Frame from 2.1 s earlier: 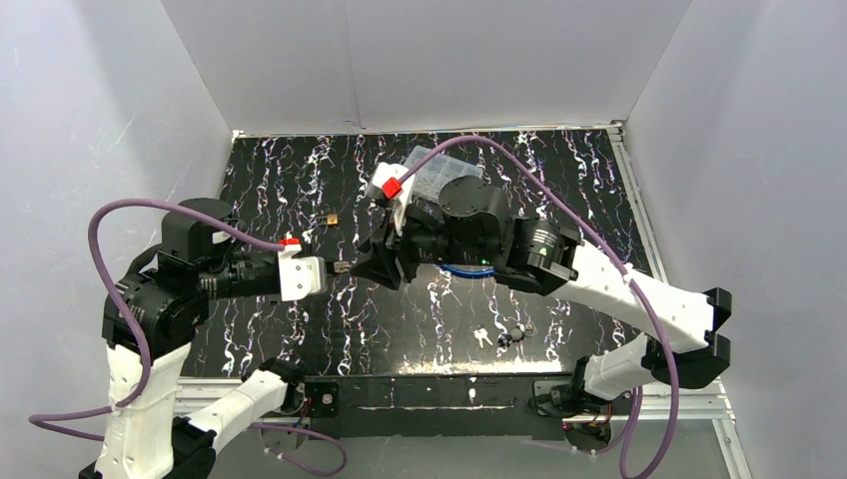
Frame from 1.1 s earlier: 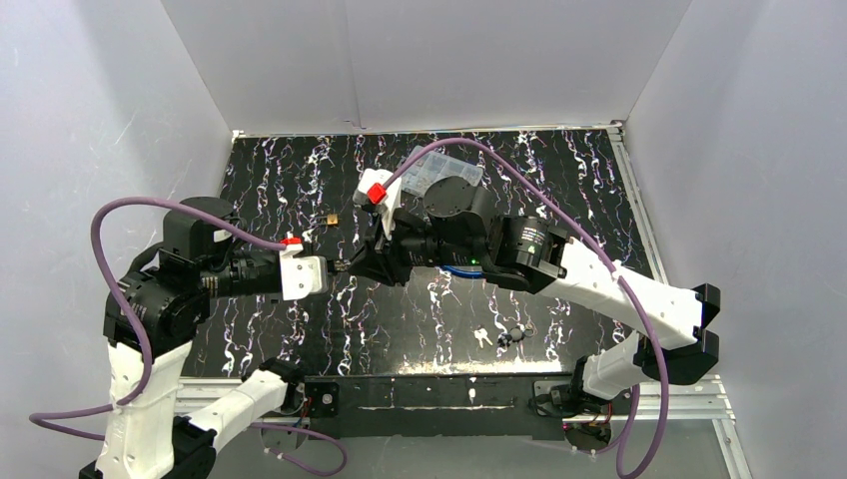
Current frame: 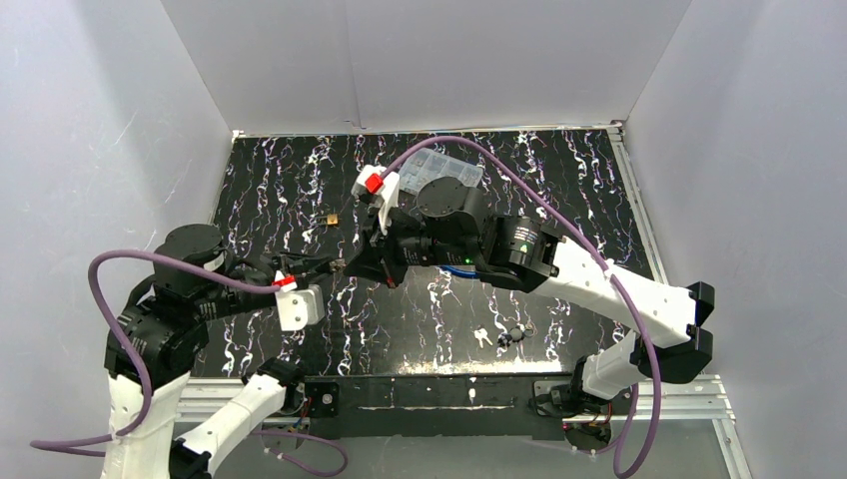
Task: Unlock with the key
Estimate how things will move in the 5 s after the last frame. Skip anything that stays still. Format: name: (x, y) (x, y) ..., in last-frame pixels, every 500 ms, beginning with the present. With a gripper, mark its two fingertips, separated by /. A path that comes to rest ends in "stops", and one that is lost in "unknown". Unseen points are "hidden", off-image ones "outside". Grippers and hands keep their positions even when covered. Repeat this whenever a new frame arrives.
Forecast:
right gripper: (345, 266)/(344, 271) (354, 253)/(347, 270) (358, 241)/(350, 262) (347, 251)/(343, 269) (344, 255)/(340, 269) (343, 255)/(341, 270) (343, 256)/(341, 269) (341, 259)/(338, 269) stops

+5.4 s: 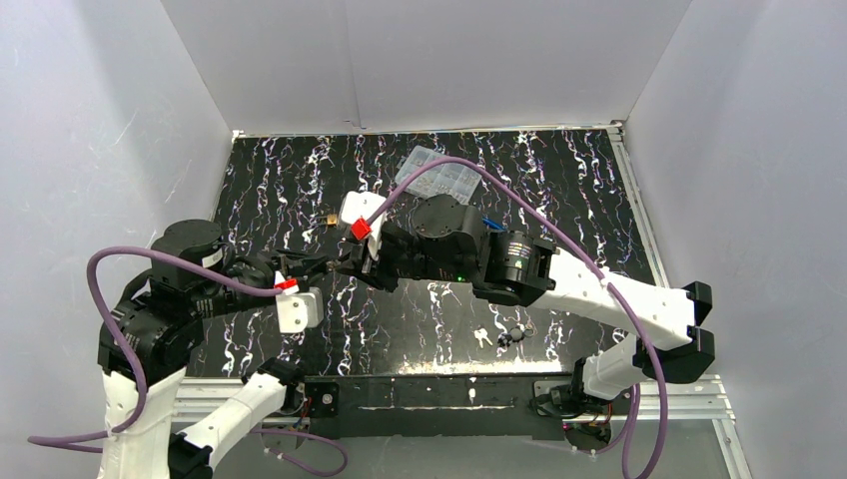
small brass padlock: (330, 266) (328, 263) (324, 261) (326, 255) (331, 251) (327, 259) (338, 265) (350, 270) stops
small silver key: (340, 266) (339, 265) (334, 265) (335, 259) (339, 255) (338, 263) (349, 267) (361, 271) stops
left gripper: (327, 259)/(328, 270) (326, 257)/(327, 267) (320, 253)/(324, 263) (322, 247)/(326, 257) (327, 245)/(331, 254) (324, 252)/(327, 262) (336, 259)/(337, 269) (348, 266)/(348, 277) stops
right gripper: (339, 262)/(336, 270) (336, 261)/(334, 269) (334, 263)/(331, 268) (335, 256)/(334, 262) (347, 253)/(346, 258) (381, 226)/(381, 231) (377, 241)/(375, 250) (371, 257)/(368, 271) (364, 266)/(362, 275) stops

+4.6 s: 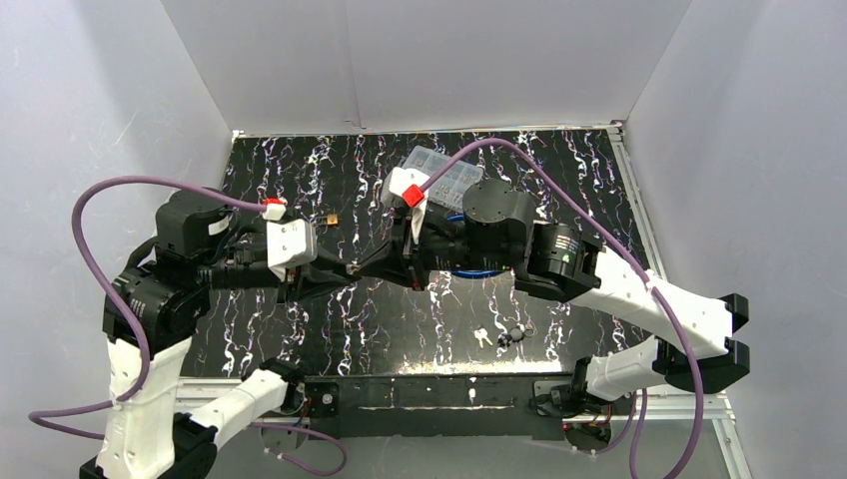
small brass padlock: (351, 269) (351, 273) (352, 277) (352, 276) (351, 276) (350, 278) (349, 278) (347, 278) (344, 284) (346, 290) (350, 288)
small silver key: (360, 269) (360, 273) (362, 277) (363, 278) (363, 277) (362, 277) (361, 277) (359, 277) (355, 283) (357, 289) (361, 287)
left gripper: (349, 265)/(349, 278) (350, 269)/(349, 282) (351, 273)/(350, 285) (351, 272)/(351, 284) (350, 272)/(350, 285) (348, 272)/(348, 286) (347, 273)/(347, 287) (346, 273)/(346, 287) (342, 279)/(342, 293) (345, 285)/(344, 299) (350, 283)/(348, 298)
right gripper: (360, 266)/(359, 273) (360, 270)/(359, 276) (362, 273)/(360, 284) (377, 268)/(375, 293) (376, 269)/(375, 286) (366, 271)/(366, 278) (362, 272)/(362, 277) (359, 273)/(359, 278) (354, 278)/(354, 284) (356, 284)/(356, 289) (361, 283)/(361, 288)

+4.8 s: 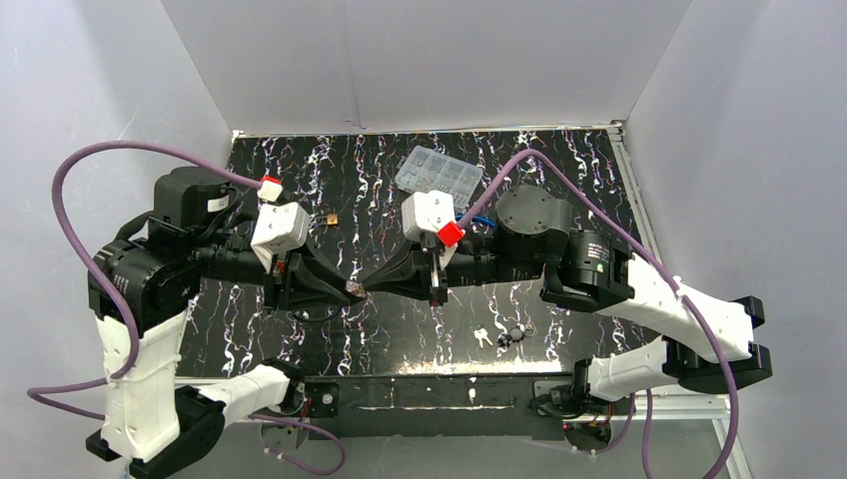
small brass padlock: (352, 287) (347, 288) (340, 277) (334, 257) (330, 240) (327, 231) (327, 236) stops
small silver key: (363, 287) (358, 287) (350, 275) (345, 256) (340, 242) (337, 235) (337, 237) (337, 239) stops
left gripper: (352, 283)/(349, 298) (347, 283)/(344, 298) (338, 271)/(338, 286) (331, 250)/(333, 262) (326, 232)/(328, 244) (324, 223)/(326, 235) (324, 228)/(326, 240) stops
right gripper: (363, 283)/(363, 288) (358, 283)/(358, 288) (349, 272)/(349, 278) (343, 254)/(343, 259) (358, 243)/(353, 257) (373, 241)/(365, 262) (363, 247)/(360, 262) (351, 245)/(349, 259) (341, 242)/(341, 252) (332, 241)/(331, 248) (332, 243)/(331, 250)

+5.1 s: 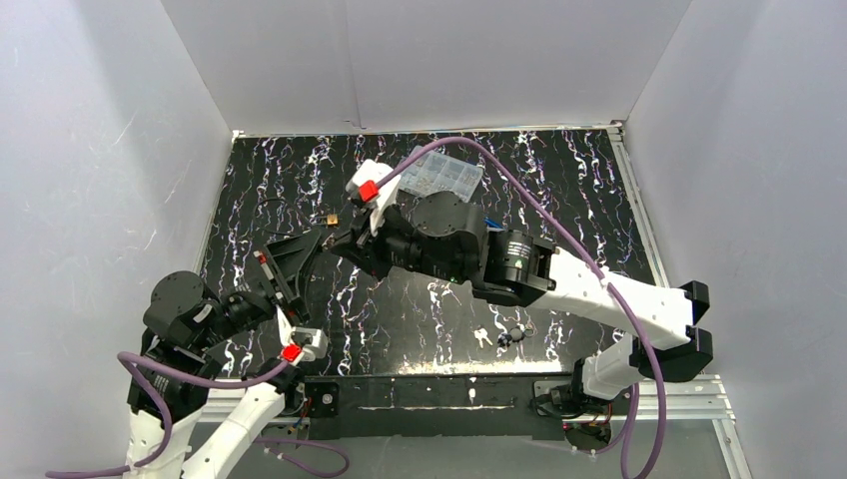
small brass padlock: (327, 241) (331, 242) (333, 241) (327, 248) (337, 274) (336, 289) stops
small silver key: (336, 245) (339, 246) (342, 245) (336, 251) (348, 275) (348, 290) stops
left gripper: (322, 233)/(326, 243) (327, 233)/(330, 245) (329, 233)/(331, 244) (323, 240)/(325, 251) (334, 271)/(334, 277) (333, 287)/(332, 291) stops
right gripper: (332, 243)/(331, 250) (345, 239)/(343, 246) (388, 207)/(379, 228) (377, 223)/(368, 242) (374, 242)/(369, 263) (359, 268)/(357, 285) (345, 287)/(343, 298) (350, 277)/(347, 291) (354, 267)/(351, 283) (347, 269)/(345, 284) (345, 271)/(343, 286)

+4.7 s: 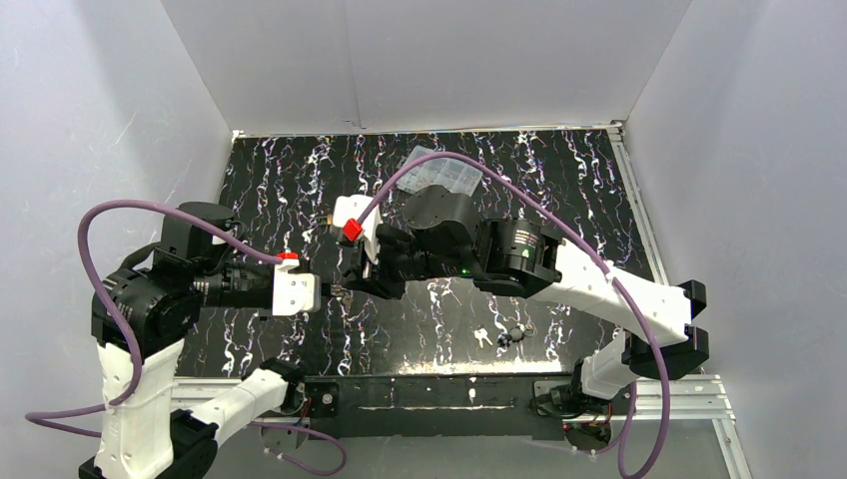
small brass padlock: (335, 290) (335, 290) (335, 290) (334, 289) (333, 288) (336, 289) (338, 286) (339, 279) (347, 273) stops
small silver key: (345, 291) (345, 291) (346, 291) (345, 290) (344, 290) (347, 291) (349, 288) (349, 281) (356, 276) stops
left gripper: (332, 288)/(331, 292) (332, 288)/(331, 292) (332, 288)/(331, 292) (332, 288)/(331, 292) (332, 287)/(331, 291) (334, 287)/(333, 292) (337, 284)/(336, 289) (338, 276)/(337, 281) (347, 269)/(345, 277) stops
right gripper: (343, 271)/(341, 286) (347, 270)/(344, 286) (351, 270)/(348, 287) (346, 278)/(344, 290) (341, 285)/(340, 292) (347, 287)/(346, 294) (350, 286)/(350, 292) (350, 280)/(350, 286) (356, 274)/(356, 282) (362, 276)/(362, 288) (367, 275)/(366, 296)

